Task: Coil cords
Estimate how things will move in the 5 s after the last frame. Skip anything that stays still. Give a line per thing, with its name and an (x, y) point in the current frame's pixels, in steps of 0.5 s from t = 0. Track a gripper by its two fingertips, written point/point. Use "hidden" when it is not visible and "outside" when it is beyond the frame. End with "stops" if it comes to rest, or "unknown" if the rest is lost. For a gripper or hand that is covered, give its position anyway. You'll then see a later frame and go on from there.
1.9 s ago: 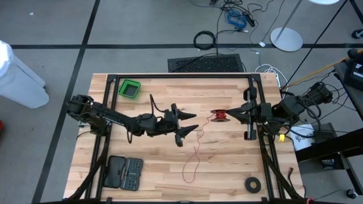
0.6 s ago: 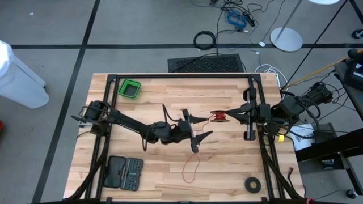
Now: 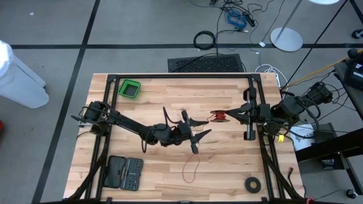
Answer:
spool of red wire: (220, 116) (220, 116) (216, 110) (211, 102) (208, 96) (207, 95) (206, 96) (207, 99) (209, 102) (209, 105) (208, 114)
thin red wire: (196, 153) (196, 153) (196, 150) (197, 147) (198, 144) (201, 144) (202, 145) (202, 145) (202, 146) (200, 146) (194, 150)
robot's left gripper: (208, 122)/(211, 130) (207, 121)/(209, 125) (208, 120)/(208, 120) (210, 110)/(210, 110) (211, 108)/(211, 108) (221, 113)/(221, 113) (224, 120)/(224, 120) (220, 127)/(220, 127) (216, 133)/(216, 133) (212, 132)/(212, 132) (204, 125)/(204, 125)
robot's right gripper: (225, 113)/(225, 113) (225, 113)/(225, 113) (225, 111)/(225, 111) (219, 104)/(219, 104) (213, 95)/(213, 95) (212, 94)/(212, 94) (213, 95)/(213, 95) (213, 97)/(213, 97) (214, 100)/(214, 100) (214, 102)/(214, 102) (212, 111)/(212, 111)

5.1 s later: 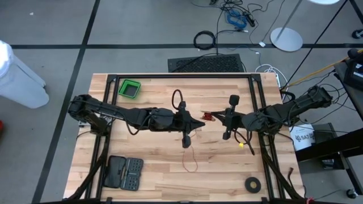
spool of red wire: (208, 116) (207, 118) (210, 118) (209, 121) (209, 123) stops
robot's left gripper: (204, 124)/(204, 124) (204, 120)/(204, 120) (199, 126)/(199, 126) (196, 135)/(196, 136) (194, 131)/(194, 134) (194, 130)/(194, 134) (201, 127)/(201, 131) (202, 128)/(203, 132) (205, 127)/(206, 131) stops
robot's right gripper: (211, 113)/(211, 113) (210, 115)/(210, 115) (214, 115)/(214, 115) (213, 118)/(213, 118) (212, 119)/(212, 119) stops

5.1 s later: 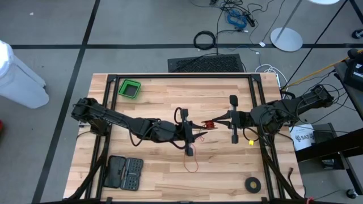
spool of red wire: (210, 125) (206, 128) (201, 131) (197, 134) (190, 146) (186, 151) (187, 147) (186, 150) (183, 151) (179, 157) (175, 164)
thin red wire: (193, 149) (192, 151) (192, 152) (191, 154) (187, 158) (181, 162) (177, 163) (177, 164) (177, 163) (178, 161) (180, 158)
robot's left gripper: (206, 129)/(207, 132) (206, 129)/(206, 130) (205, 128)/(205, 128) (193, 139)/(193, 139) (186, 151)/(186, 151) (180, 157)/(180, 157) (183, 150)/(183, 150) (180, 155)/(180, 155) (179, 154)/(179, 154) (179, 155)/(179, 156) (170, 169)/(170, 170)
robot's right gripper: (212, 121)/(212, 121) (212, 121)/(212, 121) (217, 120)/(217, 116) (216, 136)/(216, 131) (205, 149)/(203, 142) (200, 146)/(198, 138) (183, 153)/(180, 146) (174, 163)/(170, 156) (175, 167)/(173, 164) (174, 165)/(173, 164) (184, 157)/(184, 157)

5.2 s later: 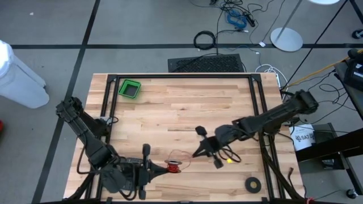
spool of red wire: (173, 167) (177, 167) (182, 167) (186, 167) (189, 175) (192, 183) (195, 184) (195, 186) (196, 186) (198, 186) (198, 177)
thin red wire: (181, 157) (185, 157) (189, 156) (193, 156) (189, 162) (186, 168) (185, 171) stops
robot's left gripper: (168, 170)/(168, 170) (169, 160)/(169, 160) (171, 158)/(171, 158) (181, 169)/(181, 169) (183, 176)/(183, 176) (186, 185)/(186, 186) (189, 187)/(188, 187) (188, 187)/(188, 187) (189, 193)/(189, 194) (190, 194)/(189, 194) (193, 176)/(193, 177)
robot's right gripper: (192, 157)/(192, 157) (199, 159)/(199, 159) (201, 160)/(201, 160) (200, 163)/(200, 163) (190, 164)/(190, 164) (188, 171)/(188, 171) (188, 172)/(188, 172) (190, 174)/(189, 173) (190, 175)/(187, 171) (192, 174)/(189, 170) (214, 158)/(212, 154)

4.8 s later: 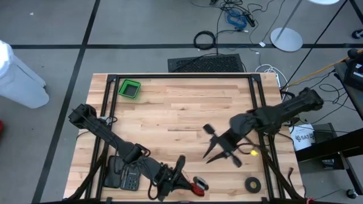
spool of red wire: (199, 186) (195, 162) (192, 145) (190, 139) (186, 136) (184, 135) (183, 137) (181, 140) (181, 141) stops
thin red wire: (183, 175) (182, 166) (182, 160) (183, 157) stops
robot's left gripper: (192, 189)/(192, 189) (189, 159)/(189, 159) (190, 147)/(190, 147) (188, 144)/(188, 144) (182, 139)/(182, 139) (181, 140)/(181, 141) (181, 141)/(181, 141) (179, 144)/(179, 145) (179, 145)/(179, 145) (178, 145)/(178, 145) (176, 146)/(176, 146)
robot's right gripper: (206, 164)/(203, 160) (213, 157)/(211, 153) (206, 146)/(205, 142) (206, 146)/(205, 143) (208, 146)/(207, 143) (205, 147)/(204, 143) (198, 146)/(197, 143) (187, 149)/(186, 145) (182, 151)/(181, 145) (181, 150)/(180, 146) (183, 147)/(183, 147)

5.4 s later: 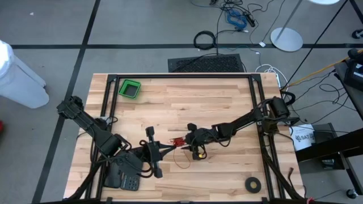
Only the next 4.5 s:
spool of red wire: (178, 142) (178, 142) (176, 142) (173, 140) (169, 139) (167, 138) (166, 138) (165, 134) (162, 122) (165, 121)
thin red wire: (182, 157) (183, 157) (189, 147) (196, 141) (200, 141) (199, 142) (190, 147) (184, 149) (183, 144) (187, 141)
robot's left gripper: (176, 146)/(176, 146) (176, 146)/(176, 146) (173, 147)/(173, 147) (170, 144)/(170, 144) (166, 141)/(167, 142) (163, 145)/(163, 145) (163, 144)/(163, 144) (164, 142)/(164, 142) (157, 121)/(157, 122) (164, 121)/(164, 121)
robot's right gripper: (182, 148)/(181, 144) (180, 149)/(180, 147) (192, 139)/(192, 139) (203, 143)/(203, 143) (214, 141)/(214, 141) (219, 137)/(219, 137) (207, 143)/(207, 139) (184, 144)/(183, 137) (180, 133)/(179, 126) (180, 135)/(179, 127)

